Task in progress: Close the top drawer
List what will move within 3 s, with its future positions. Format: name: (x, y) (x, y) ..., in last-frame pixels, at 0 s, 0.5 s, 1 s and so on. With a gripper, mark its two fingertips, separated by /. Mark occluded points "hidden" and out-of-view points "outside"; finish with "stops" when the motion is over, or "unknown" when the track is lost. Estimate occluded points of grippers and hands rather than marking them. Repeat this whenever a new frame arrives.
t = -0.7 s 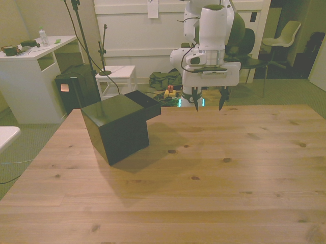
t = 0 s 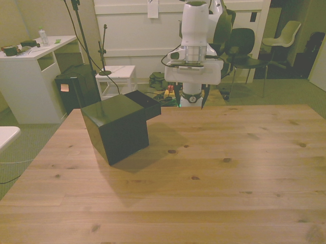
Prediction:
black top drawer: (134, 106) (134, 106) (134, 106) (134, 106) (132, 107) (125, 109) (114, 114)
robot gripper: (178, 107)/(202, 109) (158, 103)/(180, 107) (155, 104)/(176, 108) (156, 104)/(172, 107) (152, 104)/(160, 106) (144, 105)/(146, 105) (133, 106)/(135, 107)

